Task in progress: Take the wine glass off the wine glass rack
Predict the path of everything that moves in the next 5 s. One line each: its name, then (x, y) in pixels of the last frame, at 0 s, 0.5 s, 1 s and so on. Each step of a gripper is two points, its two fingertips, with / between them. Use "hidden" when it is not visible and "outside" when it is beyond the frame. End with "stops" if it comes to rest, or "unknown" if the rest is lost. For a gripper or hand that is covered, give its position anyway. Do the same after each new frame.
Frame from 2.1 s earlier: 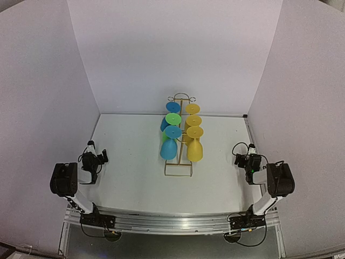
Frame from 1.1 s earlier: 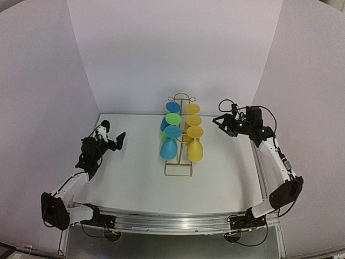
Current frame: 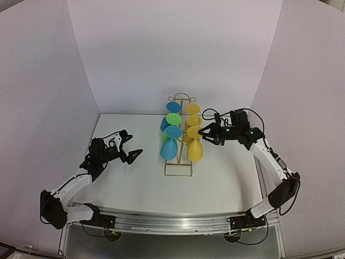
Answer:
yellow plastic wine glass: (195, 145) (196, 145) (198, 145) (200, 144) (203, 143) (206, 143) (213, 141) (224, 142) (234, 145) (230, 147) (228, 145)
left gripper: (133, 136)/(143, 150) (133, 136)/(143, 150) (133, 136)/(143, 151) (133, 137)/(143, 151) (134, 137)/(143, 151) (135, 138)/(143, 153) (135, 139)/(143, 154) (135, 136)/(143, 150) (142, 133)/(149, 147) (180, 138)/(185, 154) (211, 150)/(213, 166)
right gripper: (198, 132)/(202, 137) (199, 132)/(202, 136) (200, 132)/(201, 134) (201, 132)/(202, 134) (203, 132)/(204, 134) (206, 131)/(206, 133) (212, 129)/(213, 131) (220, 132)/(221, 134) (229, 139)/(229, 140) (229, 151)/(229, 152) (229, 156)/(230, 158)

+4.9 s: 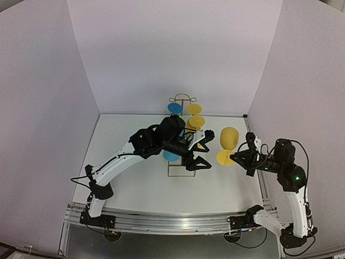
yellow plastic wine glass: (228, 145) (226, 144) (225, 146) (223, 156) (210, 163) (208, 164) (209, 165) (211, 163) (217, 158) (232, 142) (226, 134)
left gripper: (209, 151)/(211, 167) (218, 150)/(220, 159) (218, 159)/(218, 161) (209, 173)/(208, 174) (194, 175)/(193, 177) (195, 175)/(195, 177) (194, 176)/(194, 178) (196, 174)/(196, 176) (196, 171)/(191, 181) (172, 170)/(171, 187) (159, 164)/(163, 179)
right gripper: (230, 156)/(230, 158) (228, 155)/(228, 157) (231, 150)/(229, 154) (240, 140)/(230, 150) (226, 141)/(225, 143) (223, 154)/(224, 157) (221, 151)/(221, 154) (218, 156)/(219, 159) (227, 153)/(228, 155) (238, 138)/(238, 140) (229, 129)/(230, 131)

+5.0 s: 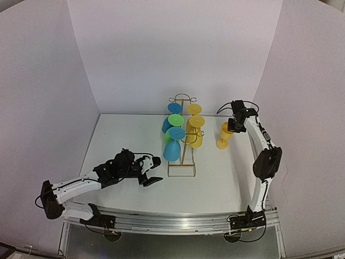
yellow plastic wine glass: (196, 133) (196, 133) (196, 133) (196, 133) (196, 133) (195, 132) (198, 132) (202, 131) (204, 131) (206, 132) (202, 132)
right gripper: (228, 128)/(229, 130) (227, 128)/(228, 130) (227, 121)/(229, 124) (213, 116)/(219, 121) (199, 118)/(207, 124) (199, 120)/(203, 124) (201, 120)/(202, 122) (203, 120)/(204, 121) (205, 120)/(205, 121) (207, 120)/(207, 121) (204, 120)/(204, 122)

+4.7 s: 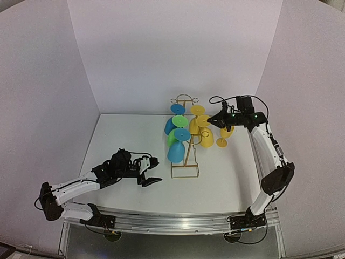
yellow plastic wine glass: (205, 132) (201, 132) (197, 133) (196, 134) (198, 134) (202, 135) (211, 133) (211, 125) (204, 121) (198, 119) (191, 133)
blue plastic wine glass: (178, 146) (175, 146) (171, 146) stops
left gripper: (158, 163)/(162, 179) (159, 163)/(162, 179) (159, 163)/(162, 180) (159, 163)/(162, 180) (159, 163)/(162, 180) (159, 163)/(162, 180) (159, 161)/(162, 177) (162, 142)/(164, 158) (174, 131)/(175, 142) (192, 131)/(192, 134) (181, 148)/(180, 150)
right gripper: (207, 120)/(208, 121) (202, 121)/(203, 122) (198, 122)/(198, 124) (197, 123)/(198, 125) (200, 123)/(200, 125) (204, 124)/(205, 125) (212, 122)/(213, 124) (213, 123)/(213, 125) (206, 126)/(207, 128) (199, 129)/(200, 131) (217, 122)/(210, 127)

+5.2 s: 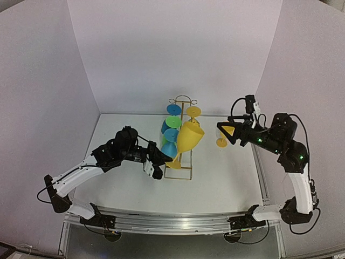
yellow plastic wine glass: (187, 141) (186, 151) (188, 150) (200, 150) (215, 151) (231, 152) (228, 154) stops
left gripper: (172, 159)/(172, 161) (170, 160)/(170, 161) (171, 157)/(171, 159) (169, 154)/(170, 161) (166, 149)/(167, 165) (163, 145)/(164, 168) (162, 144)/(163, 168) (161, 144)/(163, 167) (161, 144)/(163, 167) (157, 141)/(161, 165) (156, 141)/(161, 165)
right gripper: (227, 118)/(217, 125) (195, 134)/(195, 137) (197, 140)/(198, 143) (206, 144)/(208, 146) (220, 147)/(221, 149) (234, 149)/(235, 151) (231, 151)/(232, 153) (229, 152)/(230, 153) (229, 150)/(231, 152) (224, 120)/(228, 126) (203, 110)/(211, 116)

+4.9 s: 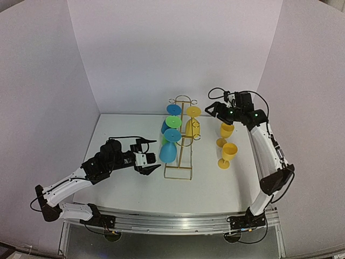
yellow plastic wine glass: (192, 122) (192, 122) (193, 122) (194, 124) (194, 123) (197, 122) (199, 121) (201, 121) (207, 120) (202, 116) (190, 112)
left gripper: (156, 141)/(161, 165) (156, 141)/(160, 165) (156, 141)/(160, 165) (156, 141)/(160, 165) (156, 141)/(160, 165) (155, 141)/(160, 165) (155, 141)/(160, 165) (155, 142)/(159, 165) (154, 142)/(159, 166) (159, 136)/(165, 156) (166, 126)/(173, 142)
right gripper: (205, 110)/(213, 116) (197, 111)/(205, 116) (195, 112)/(200, 115) (199, 111)/(203, 115) (198, 112)/(200, 114) (197, 111)/(199, 113) (198, 111)/(199, 112) (201, 110)/(203, 113) (206, 109)/(207, 111) (201, 111)/(202, 112) (191, 114)/(191, 116)

